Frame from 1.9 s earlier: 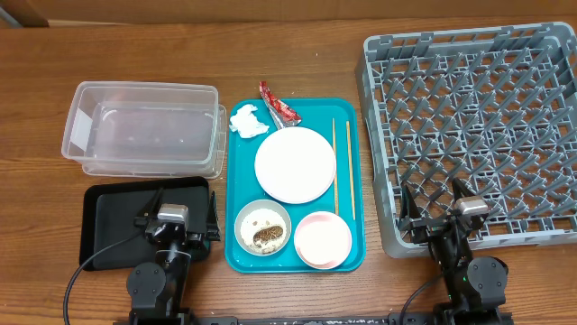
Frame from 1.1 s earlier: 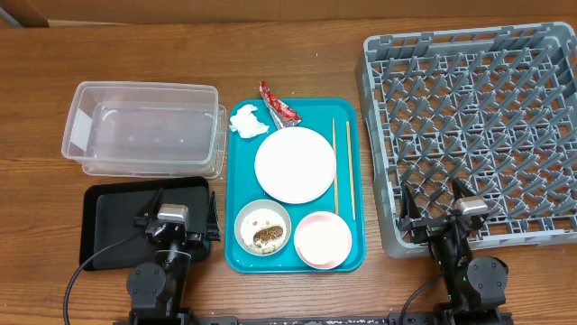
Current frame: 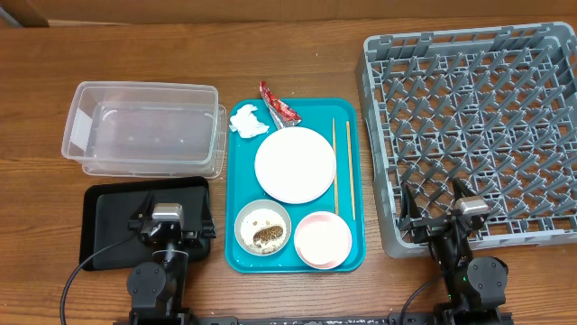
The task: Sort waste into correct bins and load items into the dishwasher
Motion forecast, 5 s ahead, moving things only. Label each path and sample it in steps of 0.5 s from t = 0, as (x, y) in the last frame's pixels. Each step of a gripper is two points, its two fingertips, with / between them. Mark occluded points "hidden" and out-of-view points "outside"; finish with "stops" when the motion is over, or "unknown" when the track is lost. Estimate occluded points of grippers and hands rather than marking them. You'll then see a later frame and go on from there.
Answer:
white cup: (321, 241) (321, 241) (321, 241) (321, 241) (321, 241) (319, 234) (312, 199) (304, 163) (303, 152) (302, 155) (317, 148)
robot's left gripper: (155, 190)/(204, 191) (176, 183)/(221, 191) (168, 159)/(218, 171) (226, 125)/(259, 142) (288, 197)/(328, 221) (292, 221)/(315, 230) (307, 232)/(307, 232) (285, 158)/(285, 158) (286, 149)/(286, 149) (286, 150)/(286, 150) (290, 149)/(291, 155)
robot's right gripper: (406, 186)/(453, 179) (396, 190)/(442, 178) (409, 179)/(458, 166) (389, 160)/(431, 153) (408, 140)/(451, 152) (407, 138)/(450, 153) (408, 138)/(450, 153) (392, 137)/(432, 143) (343, 154)/(356, 131) (310, 177)/(314, 151) (308, 174)/(314, 154)

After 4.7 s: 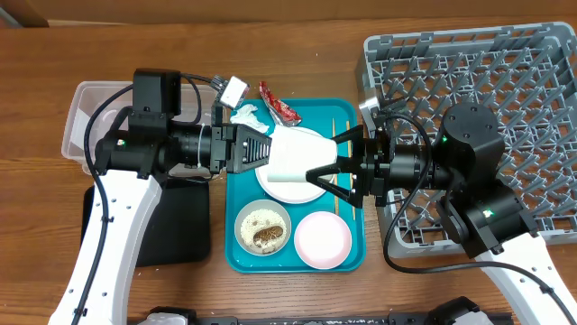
white cup: (301, 155) (327, 144) (439, 170) (421, 189) (415, 196) (413, 200) hidden hidden hidden hidden (413, 200)
small pink bowl: (323, 240) (323, 240) (323, 240) (323, 240) (323, 240) (323, 240) (323, 240) (324, 237) (329, 223) (375, 188) (481, 121)
robot's left gripper: (288, 152)/(288, 152) (268, 135)/(270, 139) (249, 126)/(251, 127) (248, 126)/(252, 126) (259, 133)/(268, 135) (259, 180)/(301, 186) (206, 135)/(261, 135) (145, 136)/(211, 131) (153, 132)/(217, 126) (157, 142)/(220, 137) (161, 143)/(224, 138)
robot's right gripper: (308, 176)/(311, 152) (331, 161)/(345, 147) (431, 182)/(459, 194) (418, 192)/(446, 205) (403, 167)/(443, 179) (391, 163)/(424, 167) (338, 210)/(365, 205) (340, 231)/(353, 228) (351, 225)/(351, 225) (384, 176)/(385, 176) (527, 127)/(527, 128)

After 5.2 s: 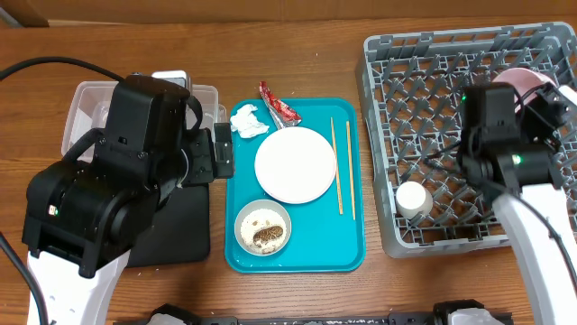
small pink bowl: (523, 94) (527, 90) (524, 92) (507, 99) (484, 112) (463, 132) stops
large pale pink plate: (295, 165) (295, 165) (295, 165) (295, 165) (295, 165) (295, 165) (295, 165) (295, 165) (295, 165) (295, 163) (319, 137)
robot's left gripper: (163, 143)/(226, 139) (159, 147)/(223, 143) (161, 148)/(224, 144) (162, 145)/(225, 141) (162, 145)/(225, 141) (162, 143)/(225, 139) (136, 136)/(203, 126) (112, 159)/(181, 146) stops
robot's right gripper: (545, 129)/(545, 129) (540, 98)/(541, 98) (538, 112)/(539, 112) (514, 114)/(514, 114) (486, 111)/(507, 113) (424, 106)/(454, 106) (334, 158)/(356, 157) (311, 192)/(329, 199) (314, 192)/(328, 200) (324, 192)/(324, 192) (337, 154)/(338, 155)

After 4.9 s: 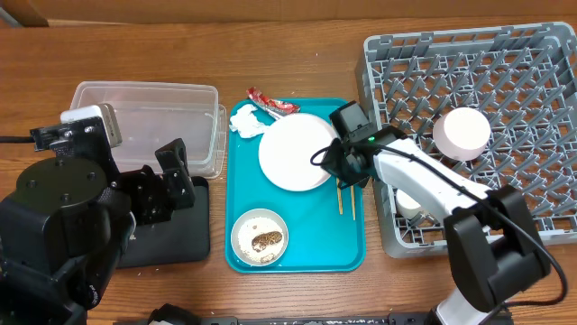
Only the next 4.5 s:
large pale pink plate: (299, 152) (396, 79) (509, 60) (547, 78) (523, 97) (493, 111) stops
robot's right gripper: (335, 167)/(336, 167) (417, 91)/(418, 91) (575, 106)/(575, 106) (570, 115)/(570, 115) (526, 107)/(534, 109) (450, 95)/(483, 97) (332, 152)/(355, 149) (332, 166)/(344, 167) (333, 168)/(344, 169) (339, 172)/(340, 172)

